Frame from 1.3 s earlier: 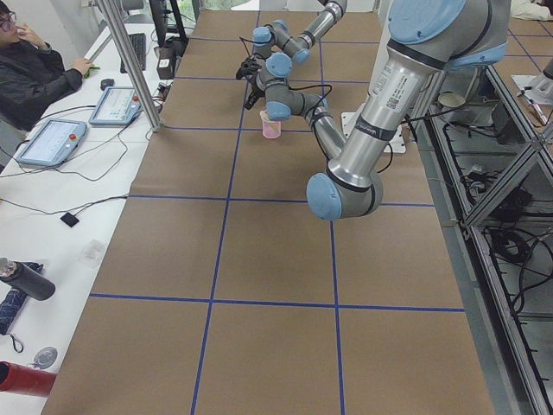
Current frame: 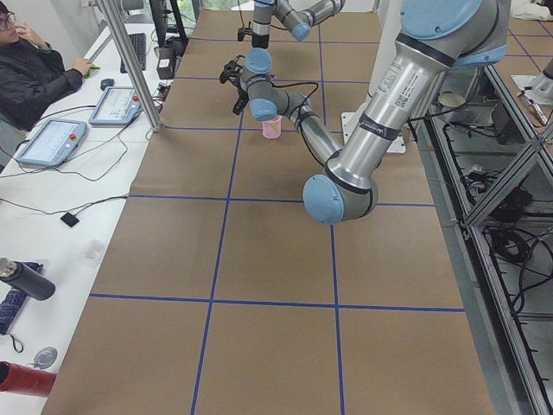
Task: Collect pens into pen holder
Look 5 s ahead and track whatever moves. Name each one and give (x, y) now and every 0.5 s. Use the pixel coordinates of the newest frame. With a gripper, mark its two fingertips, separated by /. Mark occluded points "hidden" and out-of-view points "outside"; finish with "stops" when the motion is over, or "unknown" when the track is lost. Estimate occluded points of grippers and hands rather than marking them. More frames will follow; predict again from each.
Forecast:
purple pen: hidden hidden (250, 65) (255, 78) (259, 91) (259, 100) (265, 108) (270, 116) stops
robot's left gripper: (238, 113)/(248, 99) (227, 132)/(236, 113) (218, 160)/(226, 140) (209, 177)/(219, 157) (207, 184)/(217, 164) (207, 185)/(217, 165) (207, 185)/(217, 166) (207, 185)/(216, 166) (203, 189)/(213, 170) (196, 212)/(209, 193) (190, 236)/(204, 216)
robot's right gripper: (257, 77)/(258, 76) (248, 63)/(248, 62) (246, 65)/(245, 65) (254, 80)/(253, 79) (256, 92)/(254, 91) (254, 100)/(253, 99) (258, 106)/(256, 105) (260, 108)/(255, 103) (260, 95)/(252, 86) (253, 64)/(250, 55) (252, 46)/(253, 35)

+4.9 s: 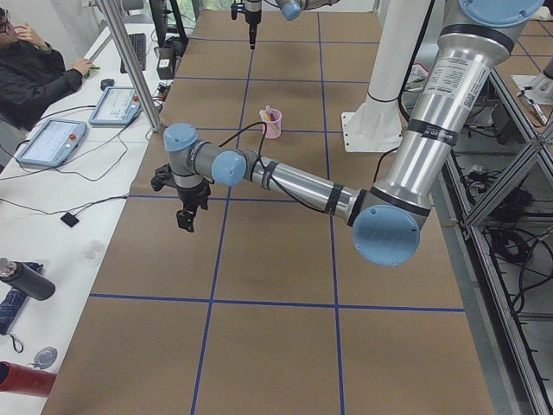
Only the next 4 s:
robot's left gripper: (191, 233)/(205, 212) (194, 257)/(206, 235) (189, 276)/(200, 251) (203, 306)/(213, 277) (227, 308)/(235, 277) (243, 301)/(248, 271) stops
robot's right gripper: (253, 49)/(254, 39) (257, 40)/(260, 28) (259, 27)/(263, 19) (266, 13)/(267, 7) (274, 12)/(275, 6) (274, 11)/(276, 6) (273, 9)/(274, 3) stops

